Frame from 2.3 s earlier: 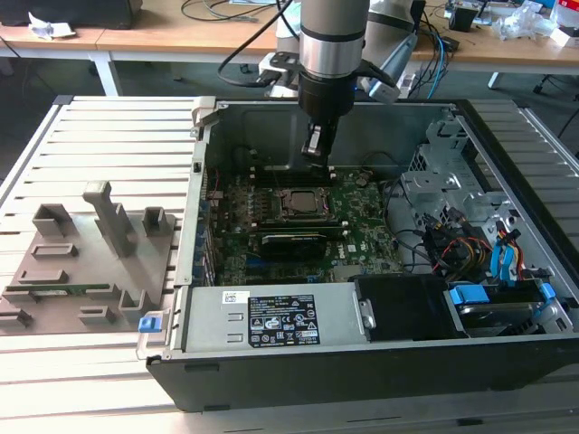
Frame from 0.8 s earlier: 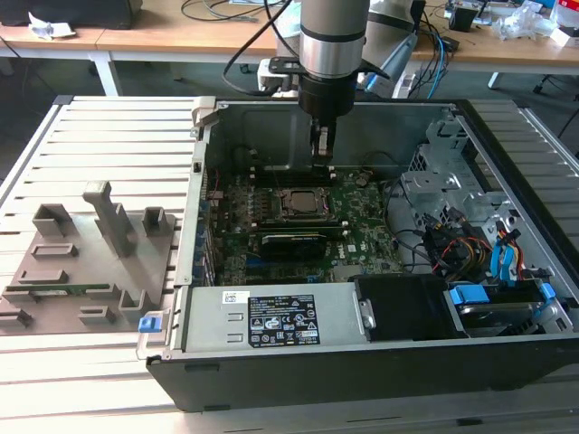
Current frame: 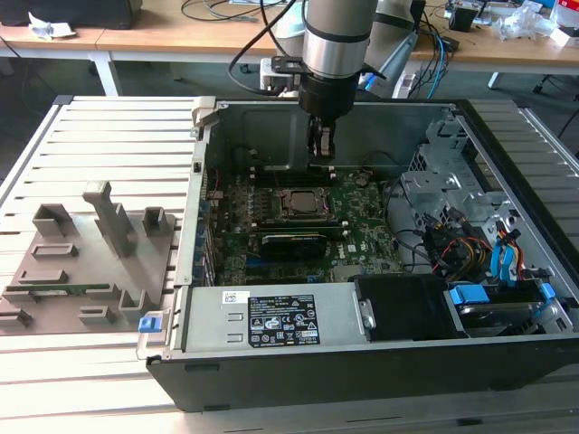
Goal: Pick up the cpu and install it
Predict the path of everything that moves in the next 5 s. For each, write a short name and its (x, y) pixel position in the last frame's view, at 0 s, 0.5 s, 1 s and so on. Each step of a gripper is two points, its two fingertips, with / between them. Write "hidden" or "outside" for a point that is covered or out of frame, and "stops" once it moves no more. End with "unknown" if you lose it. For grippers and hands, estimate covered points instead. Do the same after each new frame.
gripper: (312, 183)/(312, 183) (307, 183)/(307, 183) (293, 180)/(293, 181) (291, 180)/(291, 181) (275, 181)/(275, 181) (265, 177)/(265, 178) stops

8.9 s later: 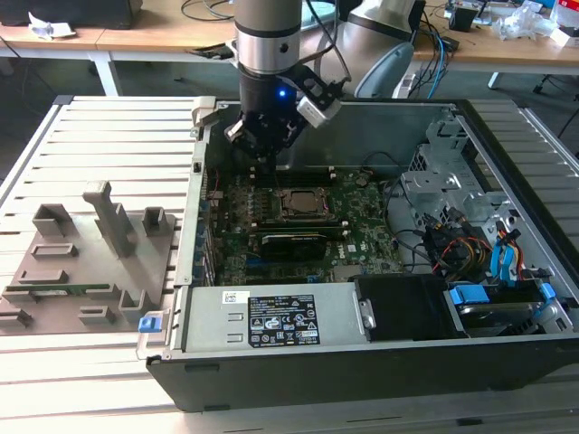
thin metal CPU socket lever: (274, 175) (274, 175) (274, 175) (274, 175) (274, 175) (274, 175) (277, 175) (284, 175) (294, 178) (299, 180) (299, 180)
gripper: (268, 180)/(268, 180) (268, 181)/(268, 181) (268, 184)/(268, 184) (267, 186)/(267, 186) (266, 182)/(266, 182) (261, 178)/(261, 178) (266, 175)/(265, 175) (279, 175)/(279, 175) (283, 178)/(283, 178) (284, 183)/(284, 183) (287, 187)/(287, 187)

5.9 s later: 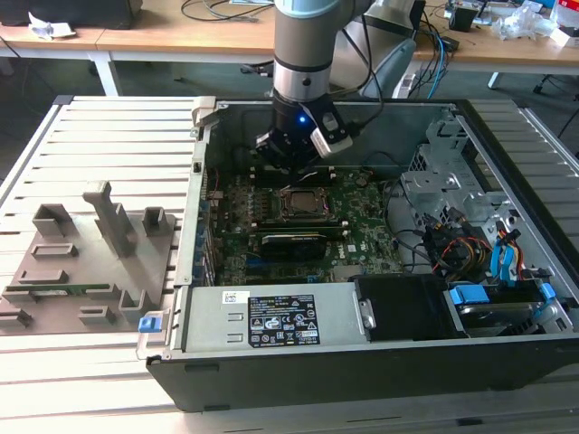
gripper: (291, 192)/(291, 192) (291, 190)/(291, 190) (291, 189)/(291, 189) (295, 190)/(294, 190) (301, 191)/(301, 191) (304, 193)/(304, 193) (305, 195)/(305, 195) (307, 197)/(307, 197) (309, 195)/(309, 195) (310, 195)/(310, 195) (310, 199)/(310, 199)

